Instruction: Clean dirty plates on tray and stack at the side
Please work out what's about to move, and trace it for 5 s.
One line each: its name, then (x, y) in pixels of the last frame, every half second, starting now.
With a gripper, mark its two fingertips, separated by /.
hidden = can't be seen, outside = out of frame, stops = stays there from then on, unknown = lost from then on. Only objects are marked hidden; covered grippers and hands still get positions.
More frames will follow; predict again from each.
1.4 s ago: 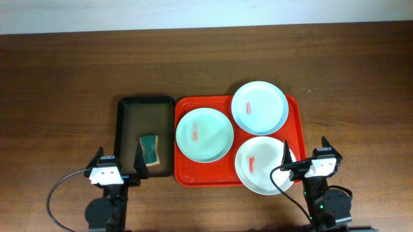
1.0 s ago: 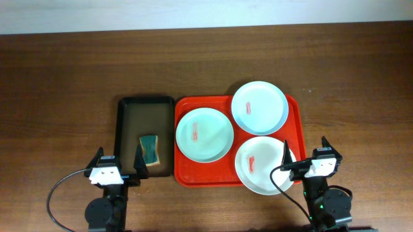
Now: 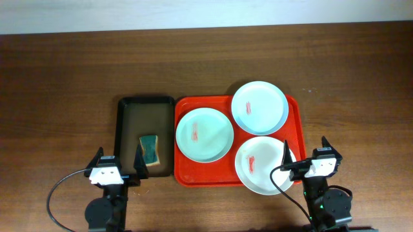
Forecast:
robot's left gripper: (103, 148)/(138, 145) (103, 148)/(138, 145) (108, 145)/(145, 150) (109, 128)/(145, 127) (147, 135)/(147, 135) (139, 136)/(154, 133) (146, 151)/(155, 150) (145, 149)/(152, 148) (146, 152)/(152, 151) (147, 156)/(147, 156) (150, 138)/(150, 138)

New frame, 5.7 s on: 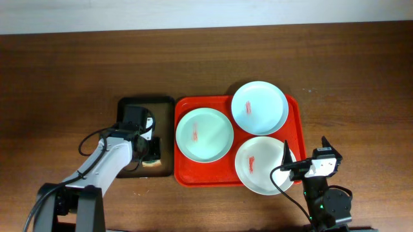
green and yellow sponge: (151, 154) (151, 154) (151, 154) (151, 154) (151, 154) (150, 148) (164, 135) (190, 131) (198, 133) (202, 137) (198, 138)
robot's left gripper: (152, 153)/(152, 153) (152, 153)/(152, 153) (152, 153)/(152, 153) (152, 153)/(152, 153) (152, 153)/(152, 153) (152, 152)/(152, 152) (166, 121)/(166, 121) (192, 131)/(192, 131) (203, 132)/(203, 132) (205, 136)/(205, 136) (195, 134)/(195, 134)
robot's right gripper: (287, 141)/(321, 138) (284, 142)/(316, 139) (273, 112)/(306, 109) (232, 132)/(242, 131) (230, 130)/(237, 130) (234, 136)/(234, 136) (232, 138)/(232, 138) stops

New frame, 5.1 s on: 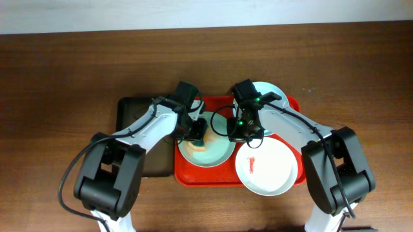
green and yellow sponge: (197, 139) (202, 141) (204, 142) (203, 140) (191, 138) (156, 145) (154, 151) stops
pale green plate: (206, 139) (206, 140) (207, 140) (207, 140) (207, 140) (207, 140) (207, 140) (205, 136) (187, 120) (151, 95) (129, 78)
robot's left gripper: (203, 139)/(203, 139) (196, 132)/(196, 132) (204, 136)/(204, 136) (209, 137)/(209, 137) (187, 128)/(187, 128) (155, 145)/(155, 145) (140, 145)/(156, 144) (118, 134)/(151, 126) stops
robot's right gripper: (233, 139)/(234, 139) (231, 139)/(234, 139) (231, 139)/(234, 139) (232, 139)/(234, 139) (230, 138)/(234, 138) (228, 139)/(236, 139) (227, 139)/(236, 139) (232, 141)/(232, 141) (225, 114)/(226, 114) (181, 104)/(181, 104) (159, 66)/(159, 66)

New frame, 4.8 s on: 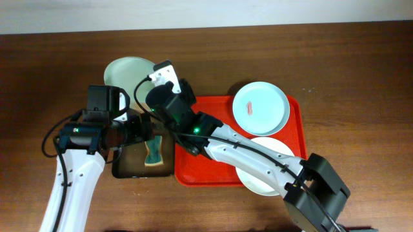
pale green plate: (133, 84) (124, 68) (128, 68) (163, 91) (240, 101) (315, 110) (331, 129) stops
white plate: (267, 166) (267, 166) (267, 166) (267, 166) (267, 166) (267, 166) (267, 166) (267, 166) (264, 166) (249, 162) (221, 151)
robot's right gripper: (167, 78)/(167, 78) (155, 58)/(155, 57) (158, 57)/(158, 57) (197, 87)/(197, 87) (252, 85)/(253, 85) (341, 134)/(341, 134) (351, 149)/(352, 150) (328, 136)/(343, 153) (287, 153)/(307, 162) (271, 165)/(272, 165) (238, 152)/(245, 154)

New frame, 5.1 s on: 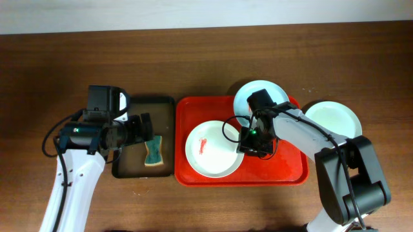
robot's right gripper: (237, 152)/(247, 154) (241, 147)/(242, 147) (232, 130)/(257, 133) (244, 142)/(251, 142) (243, 144)/(247, 144) (243, 144)/(247, 144) (242, 143)/(243, 143) (240, 147)/(246, 148) (240, 146)/(243, 147) stops

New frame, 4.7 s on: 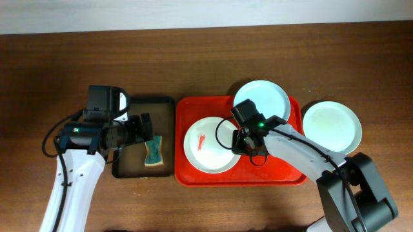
green and yellow sponge: (154, 151) (154, 151) (154, 151) (154, 151) (154, 151) (148, 135) (146, 132) (146, 133) (144, 124) (148, 124) (168, 129)
robot's left gripper: (118, 135)/(151, 127) (118, 135)/(151, 127) (148, 150)/(161, 149) (148, 149)/(157, 148) (150, 151)/(156, 151) (139, 118)/(139, 118) (144, 126)/(144, 126) (149, 139)/(149, 139) (141, 123)/(141, 123) (143, 124)/(143, 124) (174, 124)/(174, 124)

